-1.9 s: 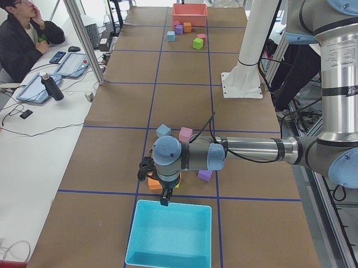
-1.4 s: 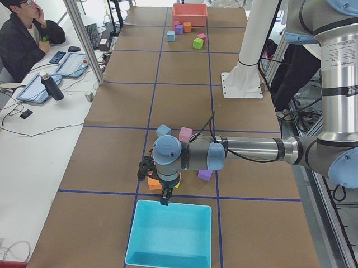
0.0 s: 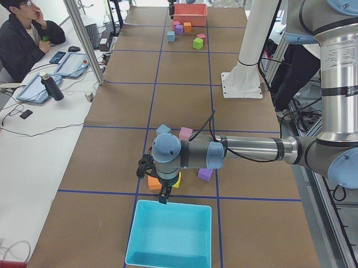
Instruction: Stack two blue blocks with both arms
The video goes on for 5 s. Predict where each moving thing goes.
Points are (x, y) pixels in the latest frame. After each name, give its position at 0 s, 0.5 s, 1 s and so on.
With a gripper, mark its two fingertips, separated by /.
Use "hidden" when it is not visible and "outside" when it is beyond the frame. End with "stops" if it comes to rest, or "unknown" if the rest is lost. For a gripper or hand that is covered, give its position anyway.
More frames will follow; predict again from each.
light blue block: (171, 36) (171, 36) (171, 36) (171, 36) (171, 42) (170, 53) (170, 64) (173, 71) (175, 77) (177, 81) (176, 81)
robot's right gripper: (172, 21)/(171, 17) (170, 32)/(169, 27) (169, 37)/(169, 32) (171, 40)/(170, 34) (170, 40)/(169, 36) (165, 49)/(165, 46) (168, 69)/(170, 65) (173, 84)/(175, 79) stops

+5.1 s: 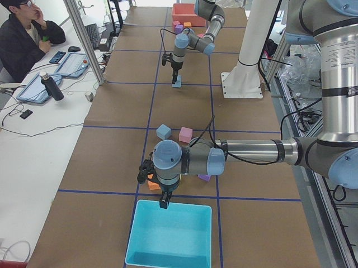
light blue block: (163, 132) (163, 132) (163, 132) (163, 132) (163, 132) (163, 132) (163, 132) (163, 132) (164, 133) (164, 133) (164, 122)
robot's left gripper: (166, 203)/(173, 183) (165, 203)/(172, 182) (145, 183)/(156, 166) (123, 151)/(136, 135) (132, 126)/(145, 115) (143, 125)/(154, 116) (150, 128)/(160, 119) (154, 131)/(162, 121) (158, 133)/(166, 123) (160, 135)/(168, 125) (161, 137)/(168, 128)
robot's right gripper: (173, 84)/(174, 76) (166, 65)/(168, 58) (157, 42)/(158, 35) (157, 21)/(156, 15) (169, 7)/(168, 2) (179, 6)/(178, 1) stops

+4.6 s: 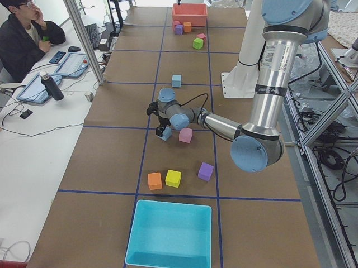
light blue block: (164, 133) (164, 119) (164, 105) (167, 90) (176, 75) stops
robot's left gripper: (160, 136)/(168, 126) (162, 136)/(167, 129) (161, 120)/(166, 114) (165, 94)/(168, 88) (175, 79)/(177, 74) stops

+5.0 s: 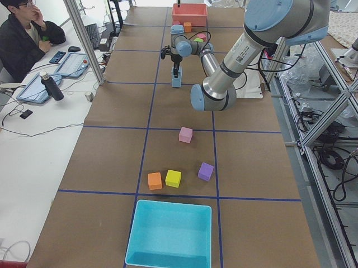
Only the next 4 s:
robot's left gripper: (176, 78)/(177, 73) (173, 78)/(176, 70) (174, 72)/(177, 63) (169, 74)/(175, 65) (147, 105)/(158, 95) (147, 166)/(155, 150) (160, 199)/(166, 181) (163, 200)/(167, 179) (165, 199)/(170, 178)

